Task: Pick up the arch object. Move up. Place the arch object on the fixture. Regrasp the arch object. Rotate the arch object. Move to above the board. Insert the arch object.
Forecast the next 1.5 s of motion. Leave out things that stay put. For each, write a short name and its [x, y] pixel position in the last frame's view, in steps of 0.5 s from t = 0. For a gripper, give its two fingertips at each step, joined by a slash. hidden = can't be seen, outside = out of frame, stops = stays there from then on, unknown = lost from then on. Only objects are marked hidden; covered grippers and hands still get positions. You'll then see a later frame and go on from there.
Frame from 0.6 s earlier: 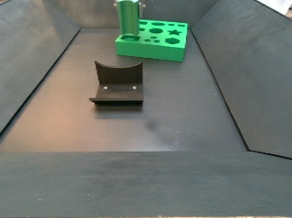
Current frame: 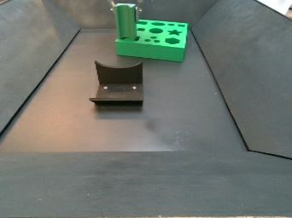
green arch peg: [126, 22] [132, 23] [130, 26] [129, 35]
gripper: [121, 20]/[132, 20] [127, 21]/[138, 21] [125, 24]/[136, 25] [124, 35]/[134, 35]

